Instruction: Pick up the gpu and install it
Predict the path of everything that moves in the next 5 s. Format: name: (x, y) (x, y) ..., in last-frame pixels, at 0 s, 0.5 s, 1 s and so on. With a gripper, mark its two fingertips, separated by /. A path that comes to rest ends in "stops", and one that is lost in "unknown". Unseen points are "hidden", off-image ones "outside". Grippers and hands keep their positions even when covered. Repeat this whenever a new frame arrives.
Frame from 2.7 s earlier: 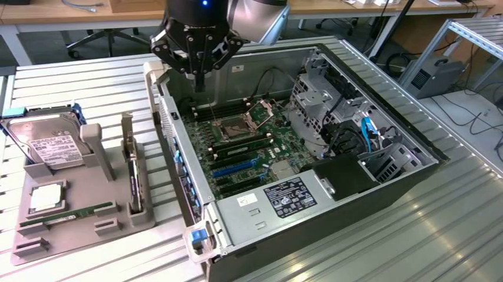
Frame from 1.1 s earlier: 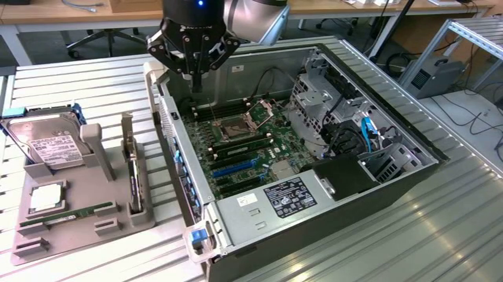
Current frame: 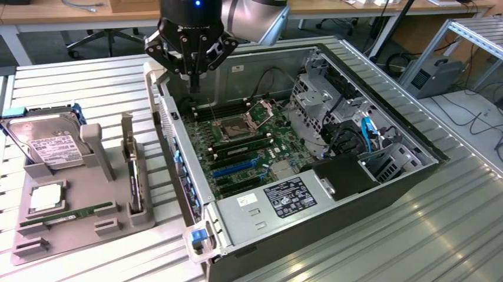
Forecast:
gripper: (194, 89)/(194, 89) (193, 89)/(193, 89) (193, 89)/(192, 89) (192, 89)/(192, 89) (191, 90)/(191, 90) (190, 90)/(189, 90) (189, 90)/(188, 90) (186, 90)/(186, 90) (184, 91)/(184, 91) (182, 91)/(182, 91) (180, 91)/(179, 91)

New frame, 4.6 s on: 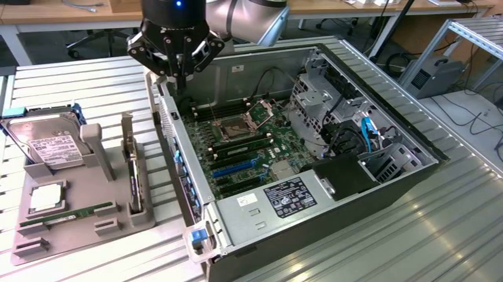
gripper: (182, 91)/(181, 91) (179, 91)/(179, 91) (178, 92)/(177, 92) (176, 92)/(176, 92) (175, 92)/(175, 92) (174, 92)/(173, 92) (172, 93)/(172, 93) (171, 93)/(170, 93) stops

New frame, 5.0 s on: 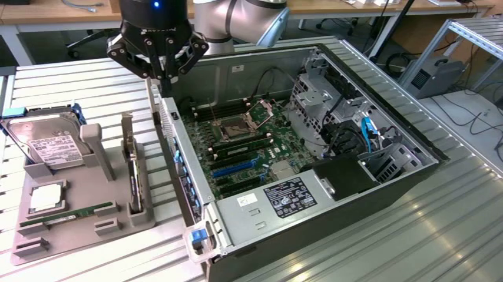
gripper: (167, 94)/(166, 94) (166, 94)/(165, 94) (164, 94)/(164, 94) (163, 94)/(163, 94) (162, 94)/(161, 94) (160, 95)/(160, 95) (159, 95)/(158, 95) (157, 95)/(157, 95) (156, 95)/(155, 95) stops

